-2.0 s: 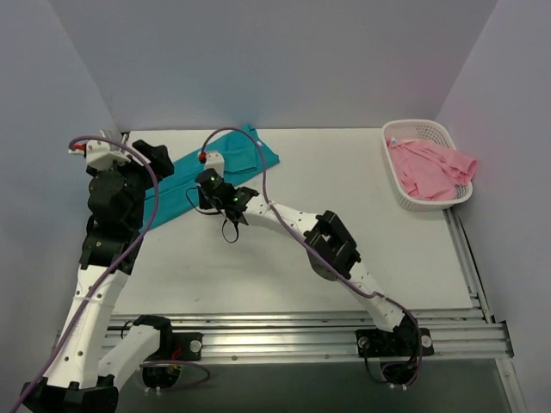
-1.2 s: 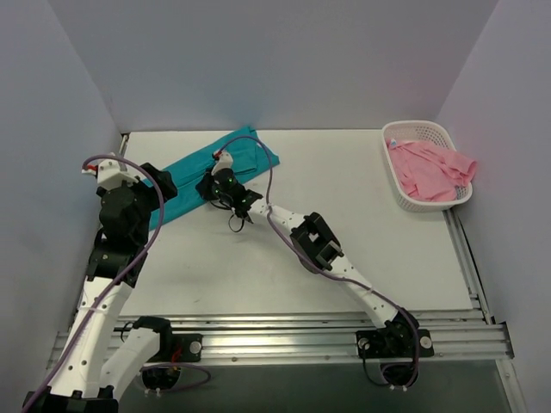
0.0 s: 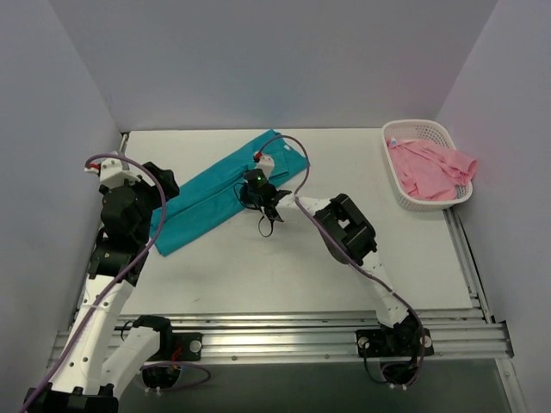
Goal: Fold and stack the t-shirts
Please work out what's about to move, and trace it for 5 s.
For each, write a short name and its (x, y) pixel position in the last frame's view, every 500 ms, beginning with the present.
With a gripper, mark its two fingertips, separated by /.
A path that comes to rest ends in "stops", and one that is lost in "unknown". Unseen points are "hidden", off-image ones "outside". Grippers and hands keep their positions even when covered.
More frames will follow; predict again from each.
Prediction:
teal t-shirt: (230, 192) (254, 197) (259, 196) (259, 196) (264, 201) (270, 206) (288, 198) (297, 196) stops
left gripper: (171, 172)/(179, 193) (175, 172)/(181, 194) (174, 172)/(181, 194) (178, 171)/(185, 193) (180, 172)/(187, 193) (182, 173)/(188, 194) (195, 168)/(209, 196) (222, 169)/(236, 201) (245, 169)/(257, 202) (266, 199)/(276, 230) (269, 225)/(280, 253)
right gripper: (242, 191)/(246, 194) (256, 184)/(275, 186) (221, 186)/(249, 189) (217, 219)/(231, 225) (229, 240)/(237, 246) (243, 260)/(248, 263) (281, 245)/(285, 249) (292, 218)/(322, 223) (299, 191)/(346, 198) (317, 200)/(364, 208) (327, 218)/(354, 235)

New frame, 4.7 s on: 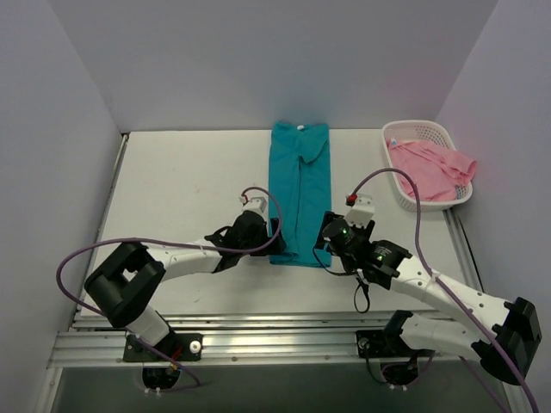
left gripper: (275, 219)/(285, 250) (265, 228)/(276, 256) (260, 233)/(274, 258) (268, 228)/(284, 253) (266, 230)/(283, 255) (266, 233)/(282, 258) (271, 239)/(286, 261) (277, 257)/(282, 262) (278, 266)/(282, 270) (274, 255)/(278, 259) (272, 227)/(276, 231)
right gripper: (328, 213)/(373, 222) (326, 222)/(341, 243) (325, 230)/(315, 261) (323, 235)/(312, 262) (324, 234)/(312, 261) (324, 234)/(312, 261) (325, 240)/(316, 261) (322, 256)/(318, 262) (324, 266)/(320, 270) (324, 258)/(320, 262) (314, 225)/(310, 229)

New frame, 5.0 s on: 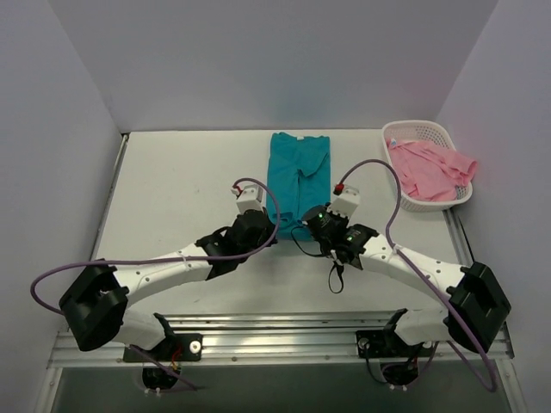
teal t-shirt: (298, 188) (298, 186) (297, 182) (297, 182) (298, 181) (299, 178) (296, 177) stops
left gripper: (272, 225)/(275, 229) (275, 202)/(278, 206) (274, 186)/(277, 190) (275, 183)/(278, 187) (276, 180)/(279, 184) (277, 179)/(281, 183) (276, 164)/(284, 181) (268, 146)/(280, 170) (259, 139)/(274, 165) (256, 143)/(271, 168) (255, 143)/(269, 168)
right gripper: (313, 222)/(309, 226) (301, 199)/(296, 203) (295, 184)/(290, 189) (293, 181)/(289, 185) (292, 177)/(288, 181) (293, 176)/(288, 180) (301, 165)/(287, 172) (306, 148)/(285, 155) (298, 149)/(279, 156) (293, 170)/(280, 175) (294, 172)/(289, 175)

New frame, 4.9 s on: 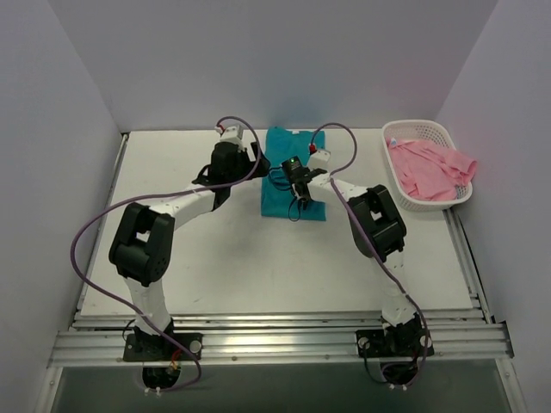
teal t-shirt: (294, 175) (290, 165) (290, 163) (292, 168) (299, 174) (301, 175) (301, 174) (308, 170) stops
left gripper: (255, 143)/(269, 168) (252, 146)/(267, 171) (251, 147)/(266, 172) (252, 148)/(268, 172) (253, 147)/(269, 171) (253, 147)/(269, 171) (250, 150)/(267, 174) (246, 142)/(269, 162) (252, 153)/(275, 174) (264, 178)/(288, 197) (274, 194)/(300, 210)
right gripper: (294, 173)/(289, 176) (294, 162)/(290, 166) (297, 157)/(293, 160) (303, 165)/(299, 168) (308, 171)/(304, 174) (308, 163)/(303, 166) (302, 156)/(298, 160) (311, 153)/(306, 157) (328, 151)/(318, 158) (347, 165)/(335, 175) (359, 176)/(347, 192)

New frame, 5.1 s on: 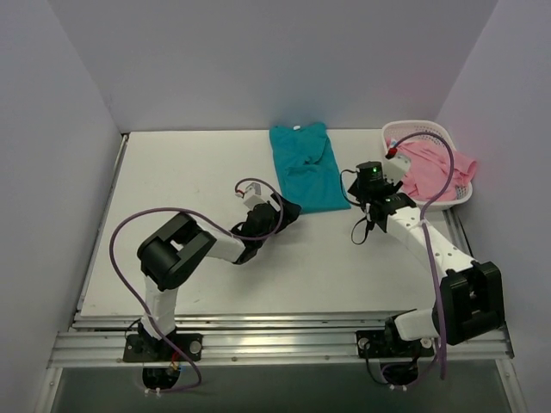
teal t-shirt: (308, 169) (308, 169) (307, 171) (302, 177) (295, 182) (294, 182) (295, 186) (296, 190) (292, 193) (282, 191) (279, 187)
left gripper: (275, 194)/(301, 208) (278, 195)/(301, 209) (286, 207)/(295, 214) (279, 216)/(283, 220) (268, 220)/(271, 225) (267, 220)/(270, 225) (268, 217)/(272, 221) (270, 214)/(274, 218) (269, 207)/(273, 211) (262, 187)/(266, 192) (252, 177)/(255, 181)
right gripper: (360, 176)/(349, 192) (360, 178)/(348, 195) (355, 182)/(343, 200) (341, 190)/(329, 212) (329, 200)/(314, 227) (325, 207)/(312, 224) (324, 215)/(315, 226) (324, 221)/(318, 229) (323, 221)/(318, 226) (310, 193)/(306, 198) (304, 171)/(300, 176)

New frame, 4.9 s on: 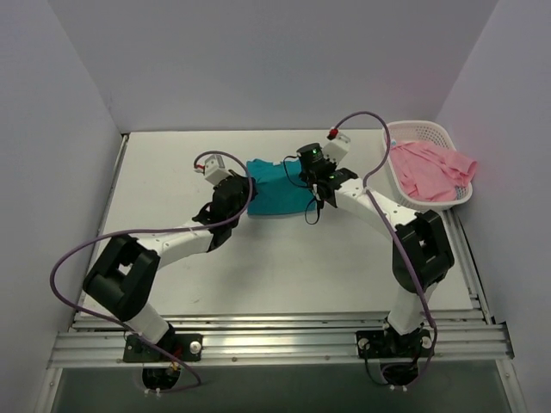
teal t-shirt: (280, 188) (277, 182) (279, 169) (278, 163) stops
left gripper: (252, 179)/(256, 183) (249, 163)/(252, 167) (252, 154)/(255, 158) (240, 131)/(262, 140) (220, 116)/(252, 125) (211, 124)/(245, 132) (210, 133)/(243, 140) (212, 136)/(245, 145) stops
right gripper: (305, 173)/(300, 177) (299, 160)/(295, 164) (304, 152)/(299, 156) (317, 128)/(302, 146) (317, 106)/(298, 131) (309, 115)/(292, 140) (305, 124)/(290, 148) (306, 123)/(290, 147) (305, 114)/(289, 138) (304, 124)/(290, 145) (301, 144)/(297, 149)

